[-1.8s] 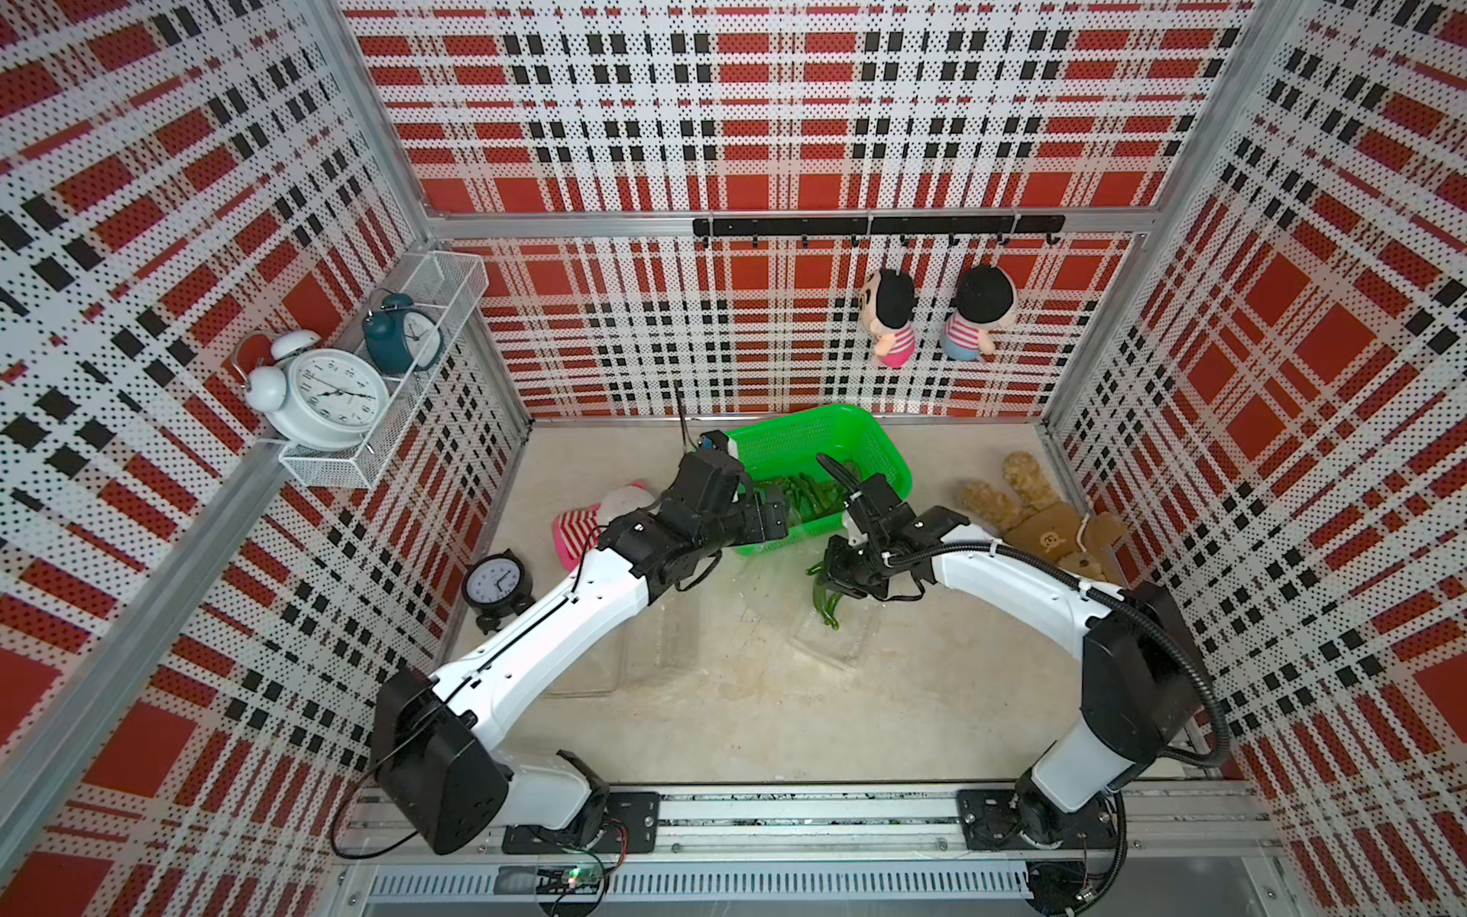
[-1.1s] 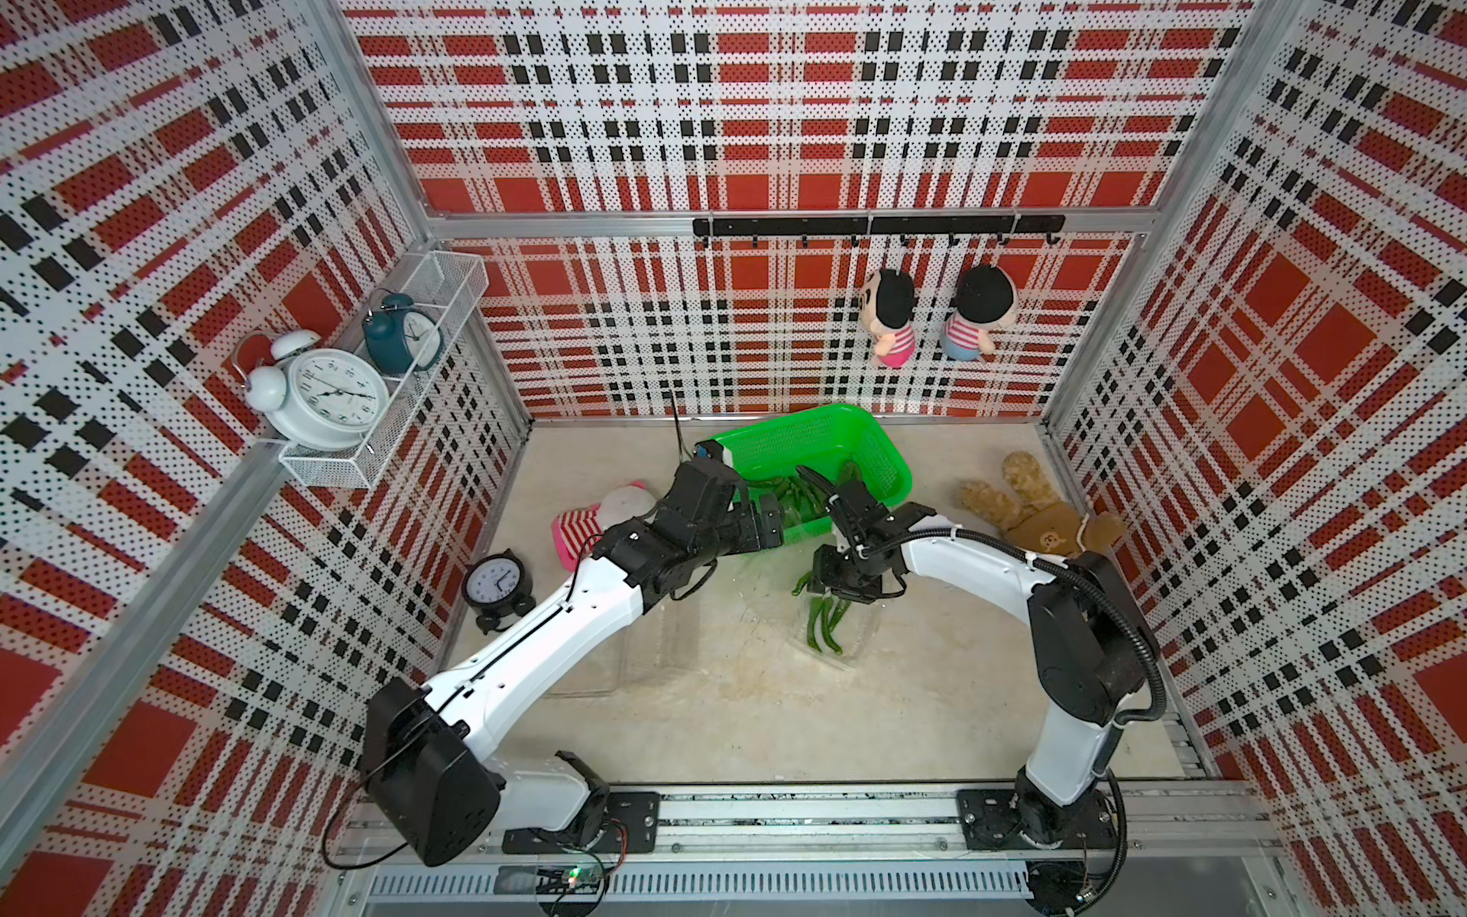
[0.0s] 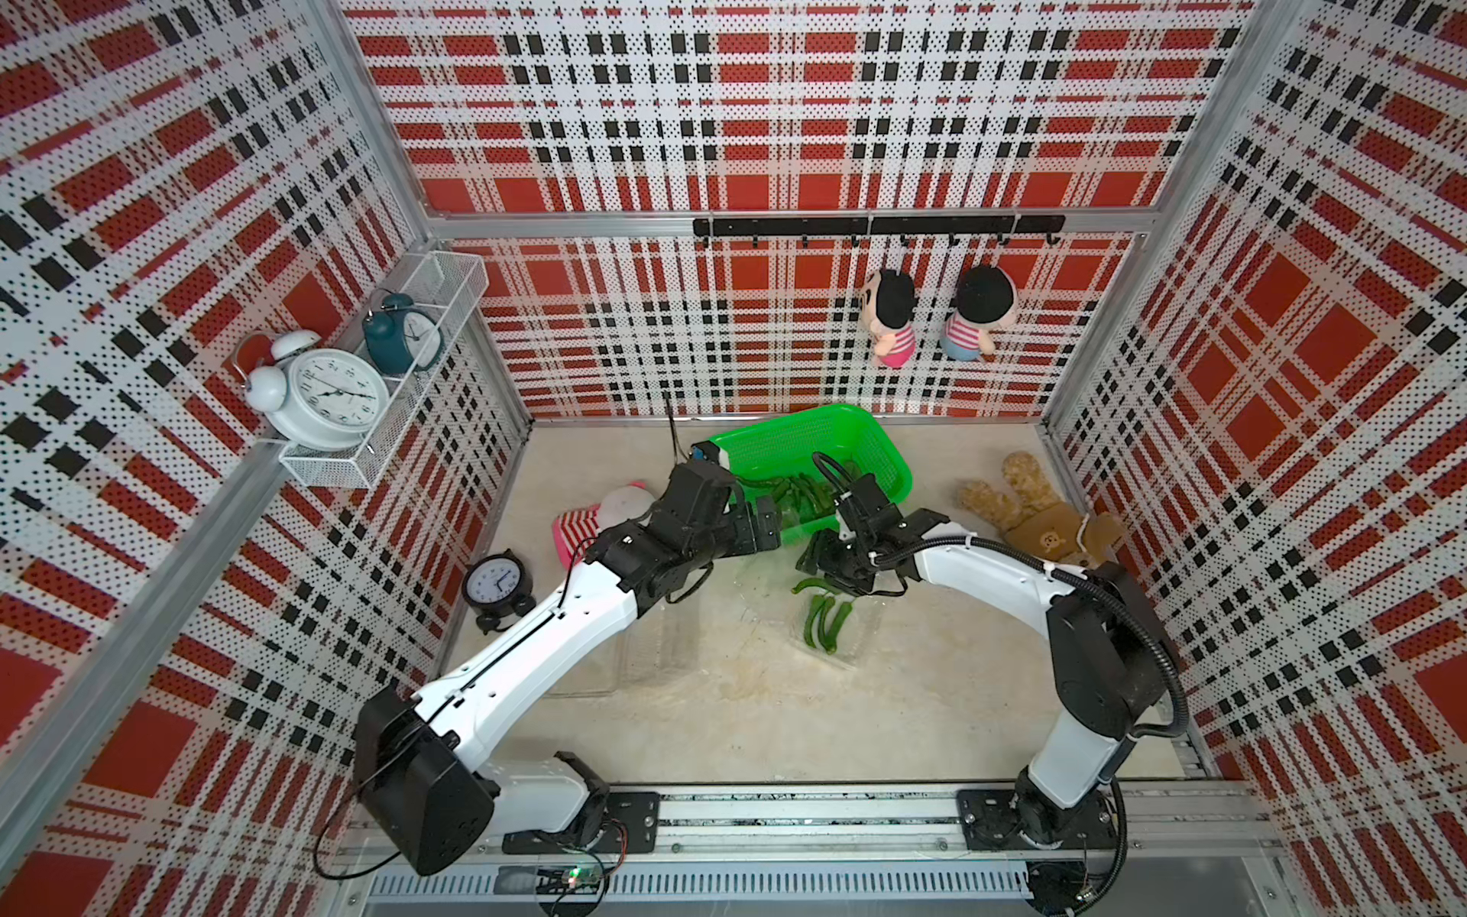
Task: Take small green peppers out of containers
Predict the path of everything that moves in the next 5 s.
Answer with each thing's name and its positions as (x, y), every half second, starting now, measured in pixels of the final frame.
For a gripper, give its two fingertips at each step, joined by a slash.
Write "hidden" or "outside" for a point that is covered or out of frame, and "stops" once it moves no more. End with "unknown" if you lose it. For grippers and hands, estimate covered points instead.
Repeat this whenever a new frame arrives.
small green pepper: (839, 619) (842, 622) (845, 625) (850, 628) (853, 626) (851, 628) (855, 628) (854, 595) (853, 509) (846, 440) (837, 487)
small green pepper: (814, 585) (818, 600) (822, 613) (826, 619) (830, 626) (830, 626) (834, 624) (836, 595) (839, 515) (835, 449) (823, 492)
robot's right gripper: (798, 565)/(827, 579) (804, 568)/(834, 585) (822, 598)/(853, 610) (819, 606)/(840, 613) (825, 611)/(844, 617) (823, 614)/(842, 620) (832, 620)/(843, 623) (836, 615)/(842, 617) (834, 507)/(840, 509) (834, 435)/(838, 437) (811, 473)/(836, 481)

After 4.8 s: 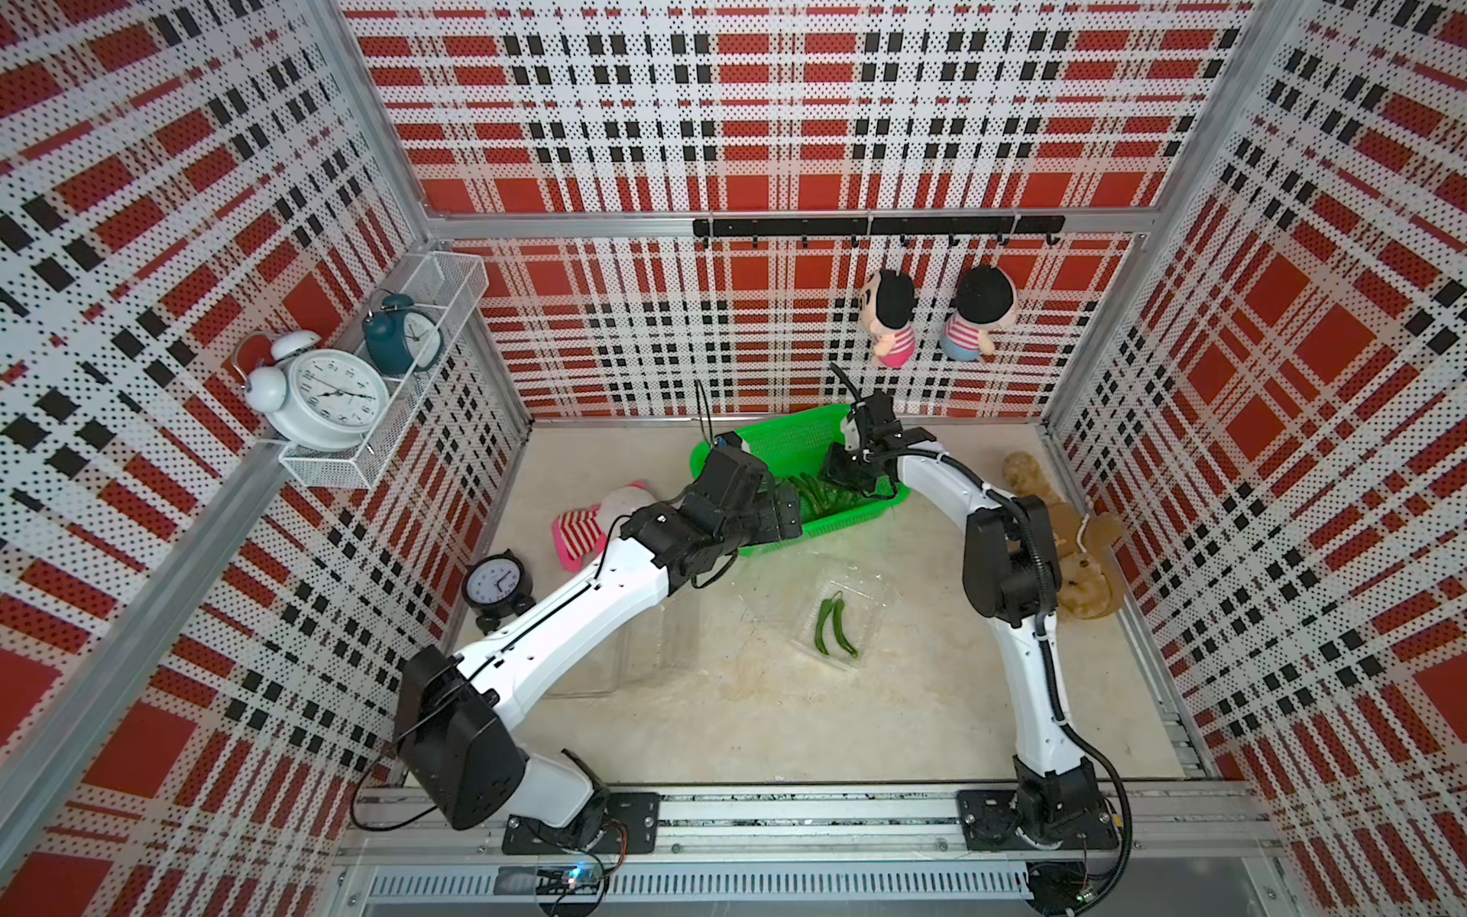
small green pepper: (821, 628) (821, 628) (821, 628) (824, 630) (840, 635) (844, 577) (832, 438) (823, 484) stops
small green pepper: (841, 628) (841, 628) (841, 628) (843, 629) (851, 629) (851, 575) (842, 438) (834, 479) stops
robot's left gripper: (739, 516)/(798, 506) (745, 501)/(805, 490) (746, 504)/(805, 493) (739, 509)/(798, 497) (735, 510)/(794, 498) (723, 505)/(783, 492) (718, 494)/(779, 482) (711, 498)/(773, 486) (632, 466)/(696, 445) (535, 596)/(589, 565) (551, 568)/(609, 549)
robot's right gripper: (820, 474)/(826, 477) (833, 435)/(863, 445) (836, 599)/(870, 607) (825, 622)/(856, 625) (830, 627)/(845, 628) (827, 565)/(839, 566) (823, 416)/(834, 419) (806, 469)/(834, 478) (866, 448)/(920, 456) (968, 562)/(1025, 573) (973, 542)/(1030, 552)

